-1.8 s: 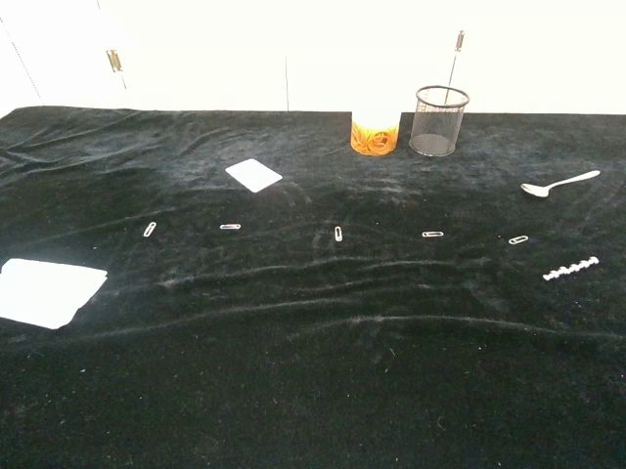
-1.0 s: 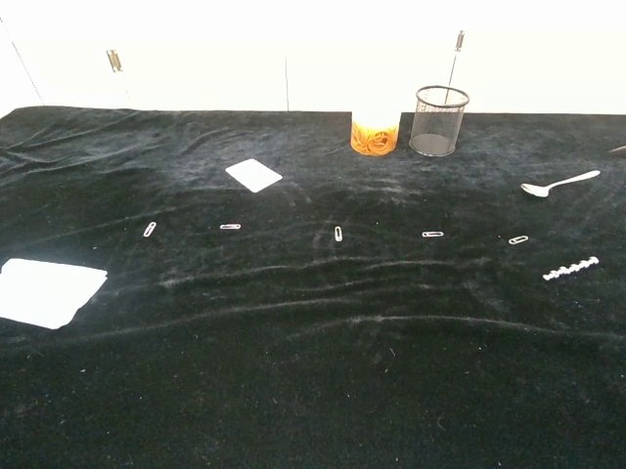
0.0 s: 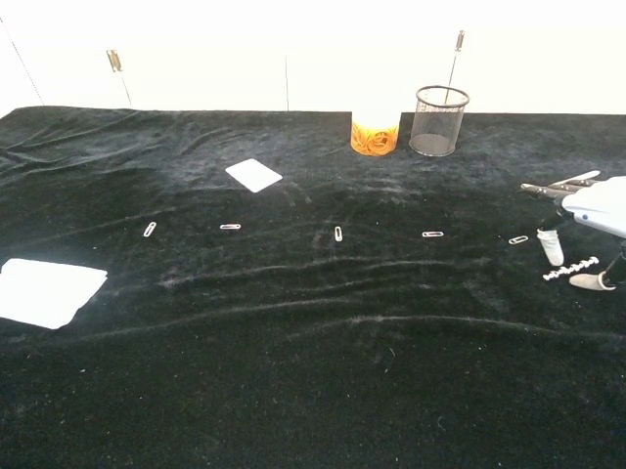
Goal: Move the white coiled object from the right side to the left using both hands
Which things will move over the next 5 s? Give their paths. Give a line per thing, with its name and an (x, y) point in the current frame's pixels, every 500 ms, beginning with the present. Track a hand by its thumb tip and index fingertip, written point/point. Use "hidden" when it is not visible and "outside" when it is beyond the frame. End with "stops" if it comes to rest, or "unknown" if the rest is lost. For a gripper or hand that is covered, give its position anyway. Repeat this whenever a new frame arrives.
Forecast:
white coiled magnetic stick: (571, 269) (572, 270) (571, 263) (557, 232) (479, 222) (432, 233) (388, 223) (345, 227) (325, 232) (291, 248) (238, 278)
metal paper clip: (432, 234) (432, 234) (432, 234) (432, 234) (432, 234) (435, 234) (398, 221) (355, 225) (335, 230) (303, 245) (249, 273)
metal paper clip: (338, 234) (338, 234) (338, 234) (338, 234) (338, 234) (338, 234) (338, 234) (339, 232) (337, 227) (309, 240) (253, 259)
right robot hand: (571, 280)/(558, 264) (566, 280)/(557, 268) (563, 273)/(556, 262) (547, 242)/(543, 231) (471, 233)/(467, 223) (424, 243)/(418, 234) (381, 234)/(376, 224) (339, 237)/(333, 227) (318, 243)/(311, 234) (284, 259)/(278, 249) (235, 289)/(226, 280)

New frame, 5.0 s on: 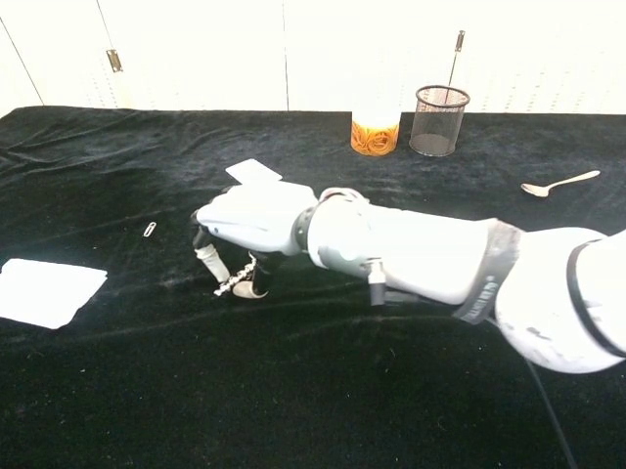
white coiled magnetic stick: (238, 278) (226, 281) (224, 281) (222, 281) (222, 281) (222, 281) (222, 281) (222, 281) (222, 281) (220, 280) (217, 279)
metal paper clip: (249, 273) (244, 278) (244, 278) (244, 278) (244, 278) (244, 278) (244, 278) (244, 278) (244, 278) (242, 279) (238, 279)
left robot hand: outside outside outside outside (93, 282)/(113, 212) (159, 295)/(168, 240) (218, 282)/(218, 259) (219, 289)/(219, 269) (213, 293)/(212, 275) (208, 291)/(205, 282) (205, 289)/(201, 281)
right robot hand: (235, 289)/(226, 280) (225, 287)/(213, 280) (390, 221)/(368, 157) (522, 167)/(492, 59) outside outside outside outside outside outside outside

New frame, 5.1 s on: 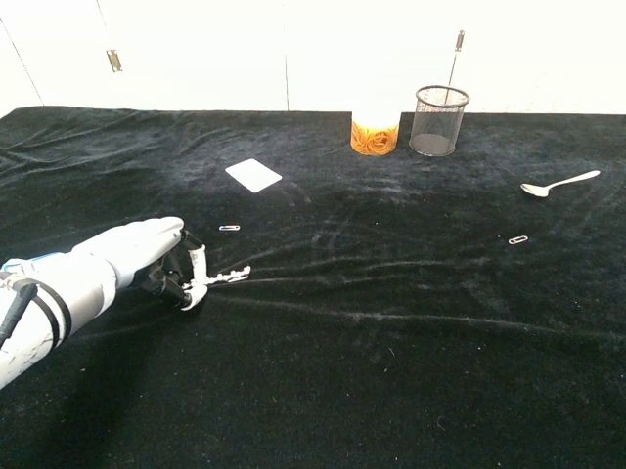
white coiled magnetic stick: (216, 278) (209, 272) (202, 265) (190, 256) (183, 247) (181, 235) (165, 213) (149, 210) (141, 212) (131, 211) (117, 196)
metal paper clip: (238, 278) (230, 278) (222, 271) (207, 264) (198, 257) (196, 246) (180, 223) (164, 220) (155, 222) (145, 220) (130, 206)
metal paper clip: (247, 270) (242, 270) (235, 264) (221, 260) (211, 255) (209, 245) (193, 222) (176, 219) (167, 222) (157, 221) (144, 206)
metal paper clip: hidden hidden hidden hidden (150, 230) (150, 230) (150, 230) (150, 230) (150, 230) (146, 227) (144, 213)
left robot hand: (204, 288)/(201, 280) (196, 278)/(193, 270) (188, 269)/(185, 262) (177, 256)/(174, 249) (170, 244)/(167, 238) (168, 232)/(165, 226) (153, 209)/(151, 203) (137, 205)/(135, 199) (130, 208)/(128, 202) (120, 207)/(118, 201) (103, 192)/(101, 186)

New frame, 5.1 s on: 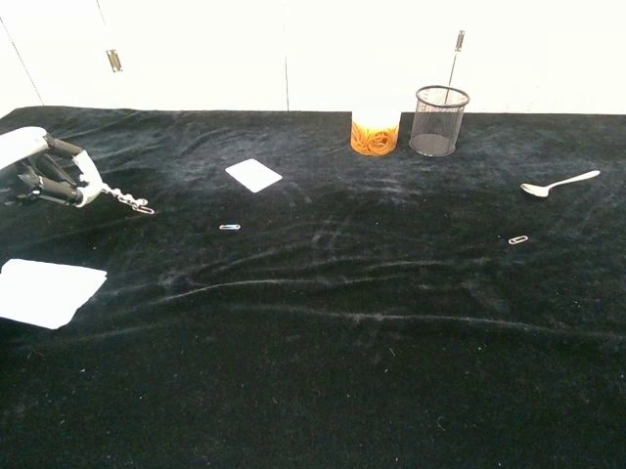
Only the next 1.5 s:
white coiled magnetic stick: (113, 192) (84, 189) (34, 203) (13, 240)
metal paper clip: (127, 202) (100, 198) (51, 212) (32, 241)
metal paper clip: (141, 202) (115, 198) (67, 211) (43, 235)
metal paper clip: (144, 209) (118, 205) (71, 218) (50, 240)
left robot hand: (100, 189)/(98, 183) (69, 186)/(68, 179) outside (0, 276)/(10, 228)

